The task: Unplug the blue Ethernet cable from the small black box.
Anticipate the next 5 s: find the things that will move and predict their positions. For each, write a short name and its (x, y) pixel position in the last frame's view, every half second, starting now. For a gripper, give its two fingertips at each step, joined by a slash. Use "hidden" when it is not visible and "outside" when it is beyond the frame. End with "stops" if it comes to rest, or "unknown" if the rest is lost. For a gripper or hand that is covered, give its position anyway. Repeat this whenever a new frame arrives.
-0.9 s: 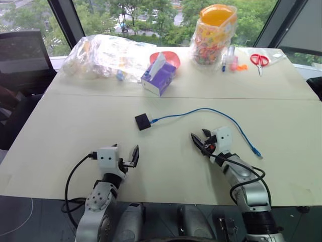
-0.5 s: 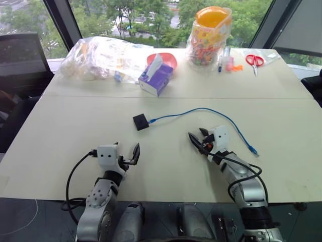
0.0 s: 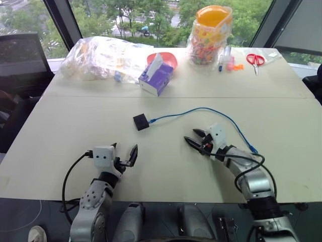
small black box: (141, 122) (140, 122) (137, 122) (136, 122) (135, 122) (134, 123) (140, 101) (144, 98) (147, 98) (148, 102) (148, 105)
blue Ethernet cable: (212, 110) (212, 108) (208, 107) (206, 106) (206, 106) (205, 106) (207, 103) (208, 105) (209, 107) stops
left gripper: (116, 143)/(137, 145) (119, 140)/(138, 143) (113, 144)/(133, 145) (109, 146)/(131, 146) (107, 147)/(129, 146) (106, 149)/(128, 148) (105, 130)/(124, 137) (123, 113)/(140, 122) (138, 98)/(153, 108) (145, 100)/(151, 106) (147, 102)/(150, 107)
right gripper: (193, 130)/(184, 137) (167, 102)/(168, 116) (152, 109)/(157, 121) (144, 114)/(150, 123) (144, 116)/(148, 123) (144, 118)/(146, 122) (150, 101)/(151, 104) (156, 99)/(157, 98) (161, 99)/(162, 95) (161, 102)/(162, 98) (160, 105)/(162, 97)

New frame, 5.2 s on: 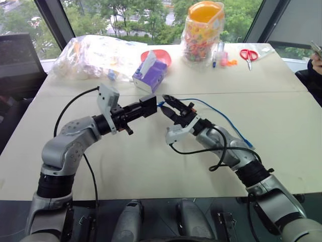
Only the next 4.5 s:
small black box: (148, 105) (139, 109) (135, 112) (135, 112) (135, 113) (136, 113) (136, 114) (138, 114) (146, 111) (149, 111)
blue Ethernet cable: (212, 108) (207, 111) (202, 114) (202, 115) (202, 116) (202, 117) (207, 117) (229, 110) (246, 110) (256, 113)
left gripper: (147, 103)/(150, 107) (138, 107)/(140, 112) (133, 109)/(136, 115) (133, 109)/(136, 114) (134, 109)/(136, 115) (134, 110)/(137, 115) (135, 111)/(137, 116) (137, 113)/(140, 117) (145, 110)/(148, 114) (147, 110)/(152, 114)
right gripper: (160, 106)/(163, 96) (165, 102)/(163, 127) (164, 103)/(169, 124) (151, 110)/(156, 131) (149, 111)/(152, 126) (149, 113)/(150, 122) (153, 113)/(152, 118) (174, 109)/(173, 113) (193, 102)/(192, 105) (206, 98)/(204, 102)

